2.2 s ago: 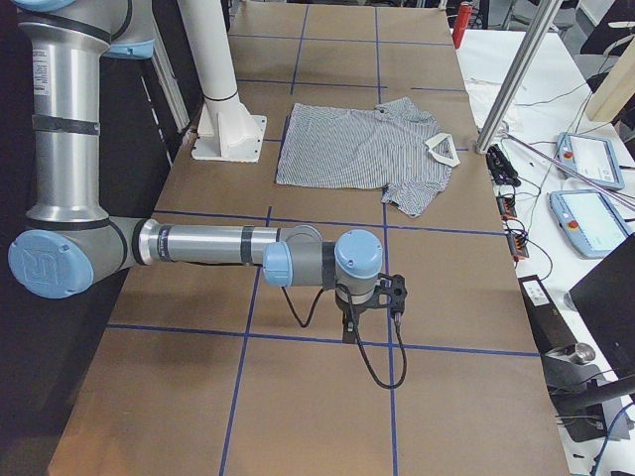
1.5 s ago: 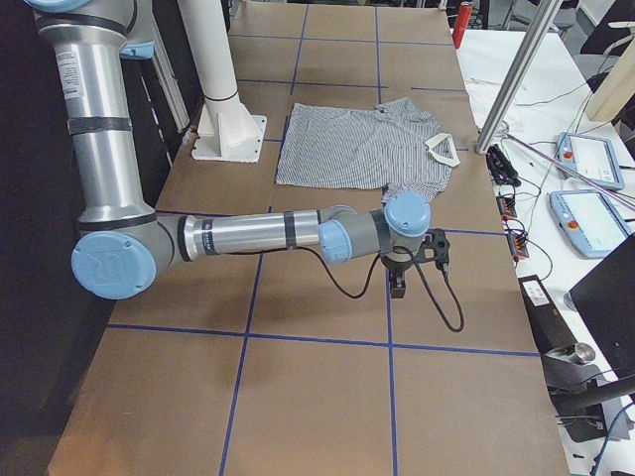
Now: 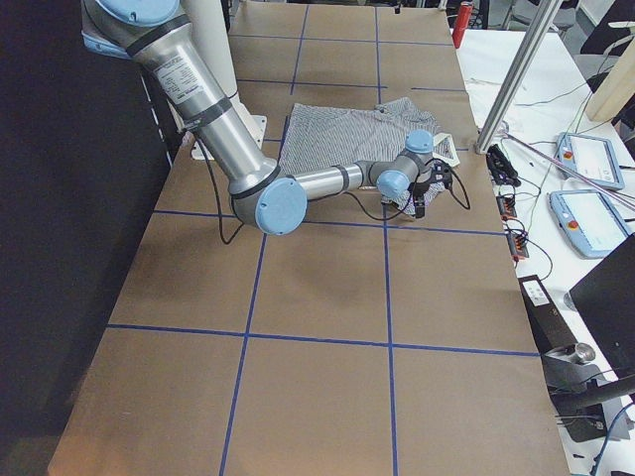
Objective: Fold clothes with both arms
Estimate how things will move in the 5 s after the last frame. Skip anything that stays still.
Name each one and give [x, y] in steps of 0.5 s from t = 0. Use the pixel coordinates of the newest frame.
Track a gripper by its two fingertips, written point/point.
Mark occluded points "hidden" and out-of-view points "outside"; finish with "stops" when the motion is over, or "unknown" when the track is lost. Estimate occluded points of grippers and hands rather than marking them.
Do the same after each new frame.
robot's left gripper: [403, 6]/[397, 15] [403, 6]/[397, 15] [403, 6]/[397, 15] [403, 6]/[397, 15] [403, 6]/[397, 15] [404, 5]/[397, 15] [407, 8]/[402, 17] [402, 44]/[403, 53] [402, 75]/[407, 85] [406, 88]/[410, 100] [406, 93]/[410, 105]
robot's right gripper: [415, 198]/[418, 217] [413, 204]/[416, 221] [415, 211]/[415, 212] [416, 188]/[416, 188] [411, 165]/[411, 165] [417, 156]/[417, 156] [416, 151]/[418, 159] [401, 136]/[403, 153] [386, 145]/[387, 164] stops

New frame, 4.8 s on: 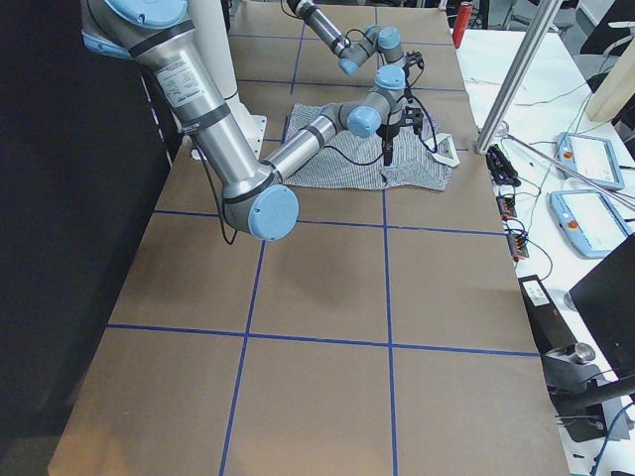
robot's left gripper: [406, 92]/[410, 104] [406, 94]/[410, 105] [407, 98]/[409, 105] [407, 101]/[407, 101] [408, 99]/[408, 99] [417, 118]/[417, 118] [417, 126]/[418, 128] [407, 115]/[413, 125] [379, 88]/[380, 97] [361, 69]/[361, 77] [359, 68]/[358, 76]
robot's right gripper: [385, 145]/[387, 165] [385, 145]/[386, 165] [385, 145]/[386, 165] [385, 146]/[386, 166] [385, 148]/[386, 167] [386, 148]/[386, 168] [386, 149]/[387, 169] [381, 154]/[381, 174] [345, 157]/[341, 176] [297, 158]/[291, 176] [283, 164]/[277, 181]

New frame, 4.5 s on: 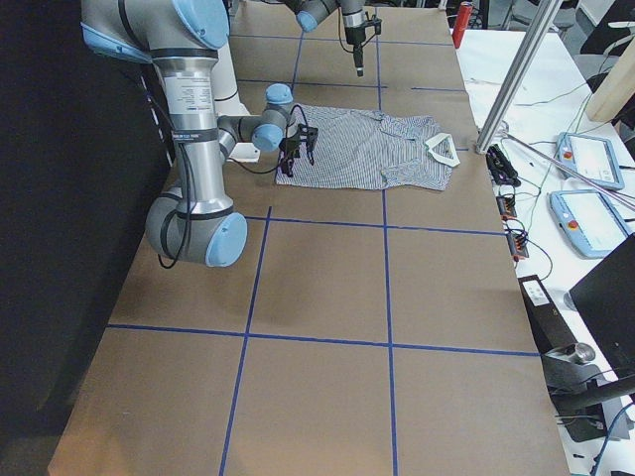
robot's left gripper: [361, 69]/[361, 78] [359, 68]/[359, 76] [359, 68]/[358, 76] [359, 69]/[358, 77] [358, 69]/[358, 78] [355, 72]/[355, 80] [325, 91]/[330, 99] [304, 97]/[310, 107] [294, 100]/[301, 111] [294, 102]/[299, 111] [296, 107]/[296, 108]
robot's right gripper: [298, 158]/[292, 176] [284, 164]/[277, 181] [286, 169]/[280, 186] [289, 173]/[282, 189] [285, 180]/[282, 185] [283, 182]/[283, 182] [285, 172]/[285, 173] [287, 171]/[287, 171] stops

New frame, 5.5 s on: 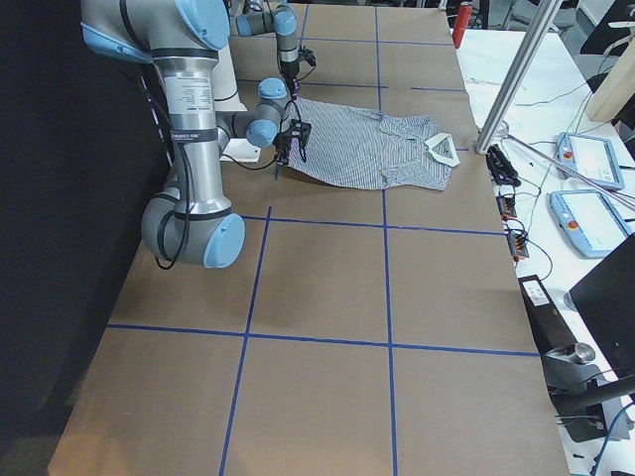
striped polo shirt: [364, 147] [350, 145] [337, 144] [345, 144] [356, 145] [361, 145] [366, 145] stops
robot's left gripper: [293, 99]/[293, 99] [270, 85]/[270, 85] [261, 80]/[261, 80] [293, 79]/[293, 79] [333, 80]/[333, 80] [363, 88]/[363, 88] [380, 93]/[380, 93] [383, 97]/[383, 97] [384, 96]/[386, 99] [387, 83]/[394, 91] [386, 77]/[393, 85]
robot's right gripper: [285, 163]/[285, 163] [260, 152]/[260, 152] [257, 147]/[257, 147] [300, 155]/[300, 155] [350, 161]/[350, 161] [385, 162]/[385, 163] [403, 174]/[403, 174] [409, 172]/[409, 172] [408, 170]/[408, 174] [400, 164]/[401, 181] [380, 161]/[381, 182]

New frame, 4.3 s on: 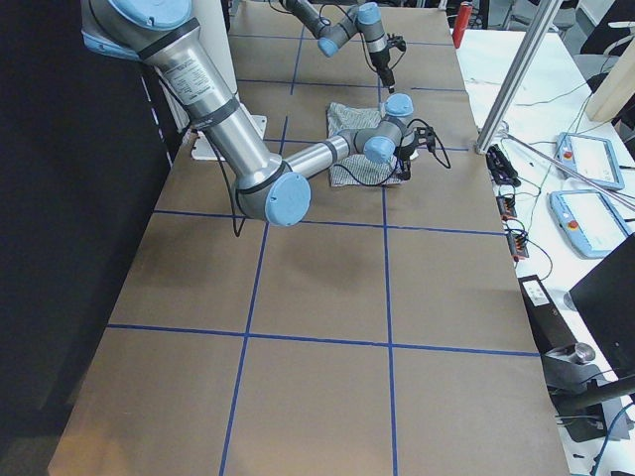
striped polo shirt: [369, 145] [369, 145] [369, 145] [369, 145] [369, 146] [367, 148] [366, 150] [338, 162] [314, 171] [308, 174] [308, 174]
robot's left gripper: [386, 88]/[391, 94] [387, 79]/[394, 87] [384, 74]/[392, 81] [384, 73]/[391, 81] [384, 73]/[391, 80] [384, 72]/[391, 80] [384, 71]/[391, 79] [384, 71]/[391, 78] [381, 72]/[388, 79] [351, 86]/[359, 93] [306, 110]/[316, 119]
robot's right gripper: [404, 167]/[406, 179] [388, 162]/[390, 182] [360, 160]/[356, 179] [349, 164]/[343, 182] [345, 170]/[339, 187] [342, 179]/[340, 184] [334, 183]/[334, 183] [294, 188]/[294, 189] [253, 188]/[253, 189] [275, 158]/[268, 170] [306, 135]/[296, 156]

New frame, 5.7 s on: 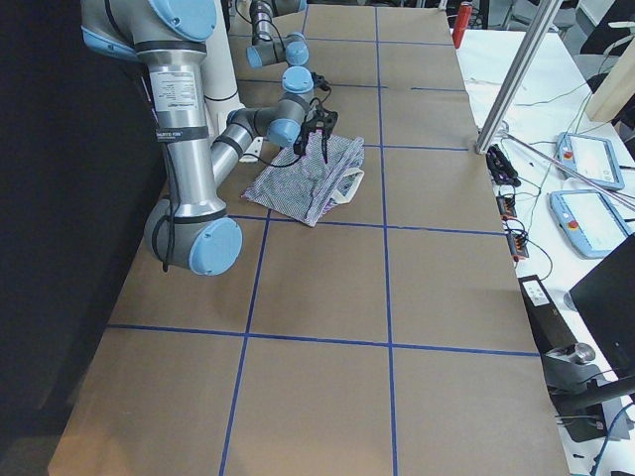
striped polo shirt: [308, 174] [308, 173] [309, 172] [324, 160] [341, 148] [353, 146] [366, 143] stops
robot's left gripper: [302, 120]/[313, 130] [306, 124]/[313, 130] [316, 124]/[316, 124] [341, 113]/[341, 113] [380, 109]/[380, 109] [414, 113]/[415, 113] [423, 113]/[426, 115] [423, 100]/[432, 107] [402, 85]/[410, 92] [385, 75]/[392, 83] [381, 75]/[388, 84]
robot's right gripper: [313, 133]/[304, 154] [313, 133]/[303, 154] [313, 133]/[303, 154] [313, 132]/[304, 153] [315, 132]/[305, 153] [317, 132]/[307, 154] [318, 133]/[308, 154] [321, 135]/[311, 156] [323, 136]/[316, 155] [322, 139]/[320, 154] [322, 142]/[323, 155]

